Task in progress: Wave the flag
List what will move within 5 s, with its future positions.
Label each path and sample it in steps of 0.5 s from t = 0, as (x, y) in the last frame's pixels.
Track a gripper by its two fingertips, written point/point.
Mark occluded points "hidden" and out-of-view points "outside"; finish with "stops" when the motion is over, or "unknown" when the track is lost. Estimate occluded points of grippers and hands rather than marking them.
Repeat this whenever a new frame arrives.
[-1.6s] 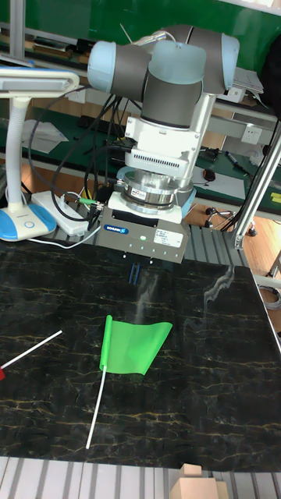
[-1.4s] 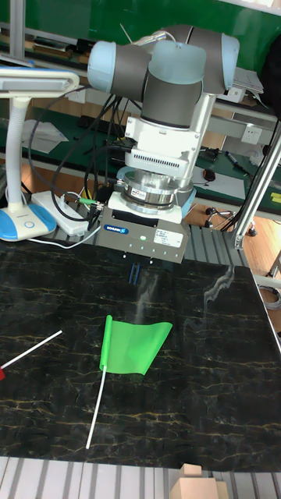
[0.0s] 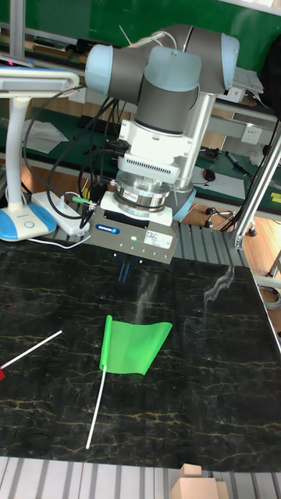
robot gripper: (119, 281)/(125, 282) (120, 280)/(126, 281) (122, 279)/(128, 280) (123, 278)/(129, 280) (125, 278)/(131, 279) (126, 280)/(132, 282) (127, 282)/(132, 284) (127, 285)/(132, 286) (125, 287)/(131, 288) (124, 289)/(130, 290) (123, 288)/(129, 290)

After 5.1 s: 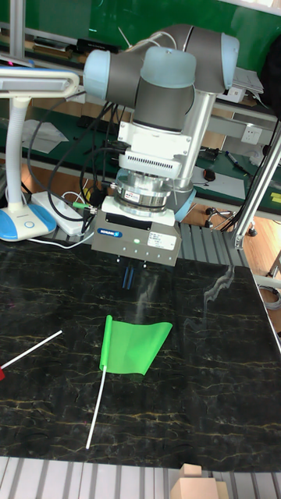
robot gripper: (123, 288)/(129, 289) (122, 288)/(128, 289) (115, 304)/(121, 305) (105, 335)/(111, 336) (99, 366)/(105, 367) (99, 373)/(106, 374) (100, 379)/(106, 380) (100, 385)/(107, 386) (97, 384)/(108, 385) (97, 382)/(109, 383) (97, 381)/(109, 382)

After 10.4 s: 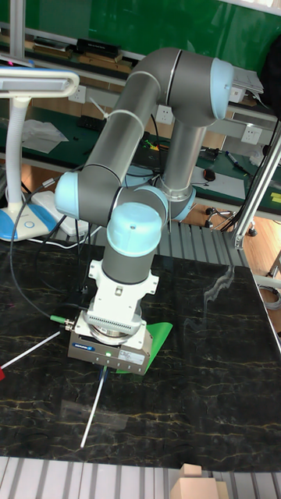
green flag with white stick: (128, 353) (128, 352) (129, 351) (132, 349) (134, 347) (136, 343) (138, 338) (134, 330) (129, 323) (121, 318) (114, 317)
robot gripper: (99, 381)/(105, 382) (100, 380)/(106, 382) (102, 376)/(108, 377) (106, 365)/(112, 366) (110, 354)/(116, 355) (116, 341)/(122, 342) (123, 325)/(130, 326) (125, 310)/(131, 311) (125, 296)/(131, 297) (121, 290)/(128, 291) (118, 288)/(124, 289)

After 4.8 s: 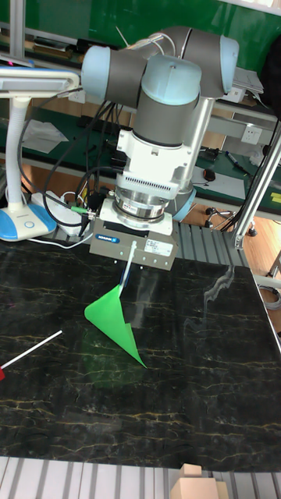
green flag with white stick: (115, 316) (113, 318) (111, 320) (110, 321) (109, 322) (116, 307) (97, 292) (61, 281) (32, 272) (131, 281) (133, 279)
robot gripper: (119, 286)/(126, 288) (116, 290)/(122, 291) (114, 293)/(120, 294) (115, 294)/(121, 295) (115, 295)/(122, 296) (127, 265)/(134, 267) (114, 245)/(121, 247) (82, 236)/(88, 239) (56, 229)/(62, 232) (162, 239)/(168, 239) (156, 240)/(163, 241)

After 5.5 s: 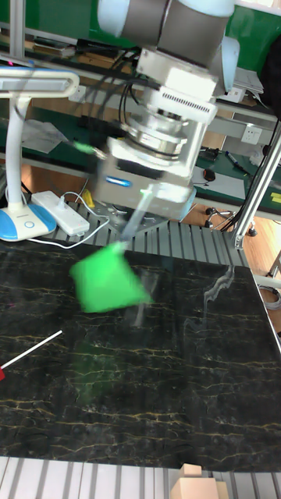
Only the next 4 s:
green flag with white stick: (110, 275) (129, 273) (149, 271) (162, 271) (149, 279) (137, 286) (144, 285) (225, 246) (269, 230)
robot gripper: (122, 239)/(129, 241) (138, 242)/(144, 243) (153, 245)/(159, 245) (164, 247)/(171, 247) (159, 247)/(166, 247) (154, 248)/(161, 248) (165, 242)/(172, 242) (237, 214)/(242, 210) outside

